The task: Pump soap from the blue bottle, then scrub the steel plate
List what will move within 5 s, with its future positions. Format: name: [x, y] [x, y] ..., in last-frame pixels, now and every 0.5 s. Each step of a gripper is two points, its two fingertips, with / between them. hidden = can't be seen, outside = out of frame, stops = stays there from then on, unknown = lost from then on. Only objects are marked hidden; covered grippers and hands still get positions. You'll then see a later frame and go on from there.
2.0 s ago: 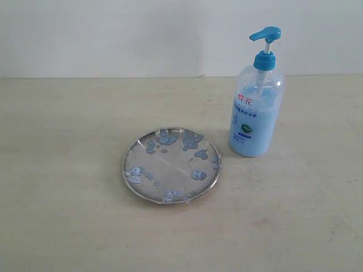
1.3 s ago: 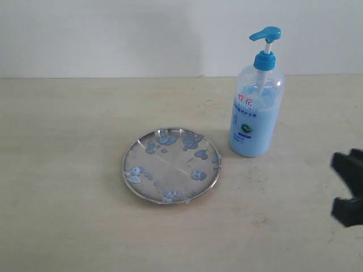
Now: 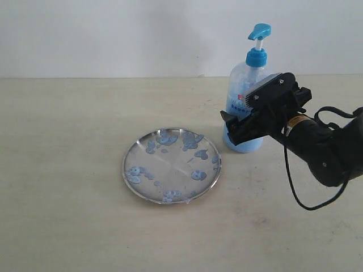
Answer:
blue soap pump bottle: [249, 98] [244, 94] [239, 94] stops
robot's left gripper: outside outside outside outside outside outside outside [123, 40]/[125, 40] outside [200, 4]/[202, 5] [216, 16]/[218, 17]
robot's right gripper: [223, 113]/[263, 87] [221, 104]/[254, 84] [220, 108]/[250, 88] [220, 112]/[243, 86] stops

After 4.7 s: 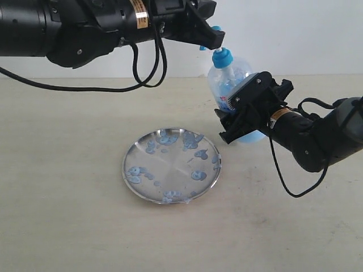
robot's left gripper: [210, 5]/[212, 6] [217, 29]/[219, 30] [224, 3]/[227, 4] [222, 20]/[224, 21] [217, 24]/[219, 25] [233, 64]/[234, 65] [231, 6]/[234, 7] [185, 3]/[187, 4] [212, 18]/[214, 19] [217, 23]/[220, 24] [219, 21]/[221, 22]

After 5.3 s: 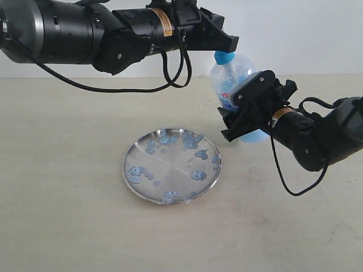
blue soap pump bottle: [238, 94] [239, 94] [243, 94] [243, 94] [242, 93] [246, 94] stops
robot's left gripper: [219, 23]/[221, 24] [221, 33]/[223, 34] [232, 39]/[234, 40] [240, 35]/[242, 36] outside outside outside outside outside outside outside
robot's right gripper: [221, 109]/[247, 87] [221, 109]/[247, 88] [224, 108]/[250, 87] [224, 107]/[251, 88] [221, 107]/[248, 89] [215, 108]/[253, 88] [226, 76]/[270, 55] [291, 47]/[344, 36] outside outside outside

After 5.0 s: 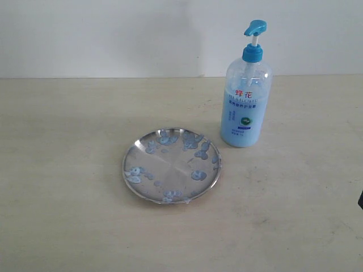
robot's left gripper: outside [22, 132]/[24, 132] [189, 132]/[191, 132] [128, 160]/[130, 162] [143, 137]/[145, 138] [166, 121]/[167, 122] [171, 124]/[172, 125] [164, 158]/[164, 160] [166, 135]/[167, 137] [138, 133]/[139, 134] [170, 124]/[171, 124]

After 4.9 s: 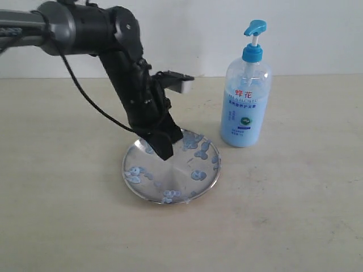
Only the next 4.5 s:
robot's left gripper: [168, 155]/[169, 156] [22, 58]/[25, 59] outside outside outside outside stops

